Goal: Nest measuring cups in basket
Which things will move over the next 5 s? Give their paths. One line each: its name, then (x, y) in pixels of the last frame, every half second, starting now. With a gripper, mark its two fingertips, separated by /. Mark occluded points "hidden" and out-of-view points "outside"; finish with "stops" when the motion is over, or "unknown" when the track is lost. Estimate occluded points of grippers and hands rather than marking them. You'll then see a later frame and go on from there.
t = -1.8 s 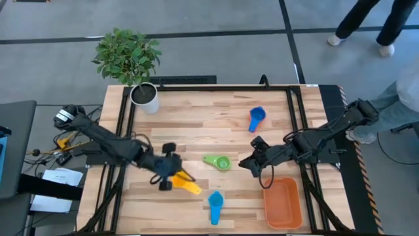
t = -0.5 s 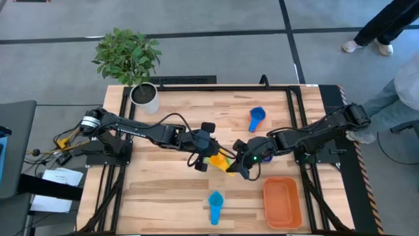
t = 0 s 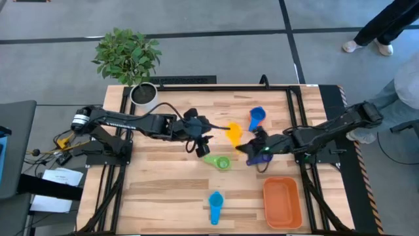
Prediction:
yellow measuring cup: (234, 136) (257, 118) (257, 114) (256, 115) (255, 116) stops
robot's left gripper: (211, 128)/(213, 135) (212, 127)/(215, 134) (220, 111)/(221, 118) (220, 109)/(221, 116) (221, 110)/(221, 116) (220, 109)/(221, 116) (218, 107)/(219, 113) (216, 111)/(216, 117) (220, 133)/(219, 139) (228, 146)/(229, 152) (224, 151)/(225, 158)
robot's right gripper: (236, 148)/(236, 148) (254, 127)/(254, 127) (254, 122)/(254, 122) (253, 124)/(253, 124) (250, 123)/(252, 124) (249, 127)/(250, 130) (250, 133)/(252, 135) (246, 132)/(247, 133) (242, 137)/(242, 137) (249, 155)/(249, 155) (253, 171)/(254, 171)

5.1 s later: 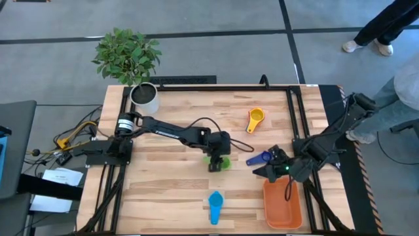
green measuring cup: (218, 162) (217, 159) (223, 144) (242, 119) (244, 110) (245, 107) (245, 106) (246, 108) (246, 114) (249, 121) (256, 123)
robot's left gripper: (224, 155)/(224, 161) (222, 154)/(222, 156) (226, 138)/(226, 138) (241, 113)/(241, 113) (242, 104)/(242, 104) (242, 101)/(242, 101) (242, 100)/(242, 100) (243, 103)/(243, 103) (243, 105)/(244, 105) (242, 106)/(244, 109) (232, 96)/(233, 99)
robot's right gripper: (254, 172)/(254, 172) (252, 168)/(252, 168) (251, 156)/(251, 156) (246, 136)/(249, 135) (239, 121)/(242, 120) (238, 116)/(239, 116) (239, 115)/(239, 115) (237, 115)/(239, 115) (237, 121)/(237, 121) (247, 131)/(247, 131) (257, 133)/(257, 133)

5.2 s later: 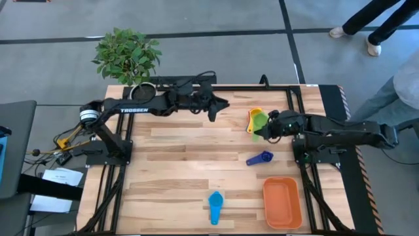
green measuring cup: (259, 124) (255, 118) stops
robot's left gripper: (228, 101)/(229, 104) (228, 110)/(229, 113) (228, 110)/(229, 113) (227, 111)/(228, 114) (224, 110)/(226, 113) (231, 116)/(233, 118) (239, 115)/(241, 118) (238, 113)/(240, 116) (241, 118)/(242, 121) (241, 113)/(242, 116) (239, 112)/(241, 115)
robot's right gripper: (254, 133)/(254, 133) (250, 124)/(250, 124) (248, 124)/(249, 124) (248, 123)/(249, 124) (248, 128)/(249, 129) (259, 115)/(259, 115) (264, 115)/(264, 115) (263, 118)/(264, 118) (262, 117)/(262, 117) (260, 117)/(261, 117) (261, 123)/(261, 124)

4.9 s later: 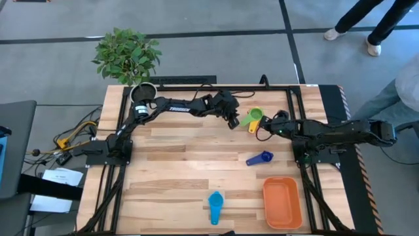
robot's left gripper: (238, 111)/(239, 114) (243, 118)/(244, 122) (247, 127)/(247, 130) (239, 115)/(240, 118) (245, 122)/(246, 125) (244, 121)/(245, 124) (240, 128)/(240, 128) (229, 170)/(229, 171) (219, 183)/(219, 185) (214, 189)/(217, 196) (213, 193)/(214, 195)
robot's right gripper: (261, 123)/(261, 123) (258, 128)/(258, 128) (252, 129)/(253, 129) (252, 129)/(252, 129) (252, 128)/(252, 128) (251, 129)/(251, 129) (251, 135)/(251, 135) (253, 150)/(253, 150) (255, 159)/(255, 159) (255, 160)/(255, 160) (257, 166)/(257, 166)

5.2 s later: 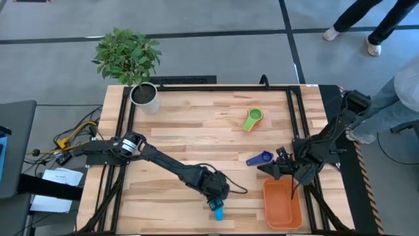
light blue measuring cup: (217, 203) (233, 178) (240, 157) (242, 138) (247, 123) (254, 117) (257, 115) (257, 115) (257, 115) (254, 113) (254, 113)
robot's left gripper: (215, 190)/(216, 191) (237, 167)/(237, 168) (241, 143)/(242, 144) (242, 126)/(242, 127) (242, 108)/(244, 112) (237, 96)/(238, 100) (237, 95)/(238, 99) stops
robot's right gripper: (258, 168)/(258, 167) (255, 171)/(255, 170) (248, 167)/(250, 164) (240, 149)/(241, 148) (242, 132)/(242, 132) (249, 122)/(249, 122) (251, 124)/(251, 124) (251, 122)/(251, 122) (251, 121)/(251, 121) (248, 118)/(248, 118) (242, 119)/(242, 119)

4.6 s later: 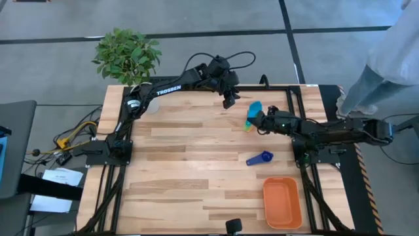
robot's left gripper: (239, 92)/(240, 97) (239, 92)/(240, 97) (235, 95)/(236, 99) (240, 90)/(241, 94) (239, 91)/(240, 95) (238, 91)/(239, 95) (236, 93)/(238, 97) (237, 105)/(238, 109) (242, 113)/(243, 117) (243, 119)/(244, 122) (244, 122)/(244, 125)
robot's right gripper: (247, 119)/(247, 119) (242, 120)/(242, 121) (245, 123)/(246, 123) (248, 122)/(248, 122) (248, 122)/(249, 124) (245, 126)/(247, 129) (243, 128)/(245, 131) (249, 119)/(249, 119) (254, 130)/(255, 130) stops

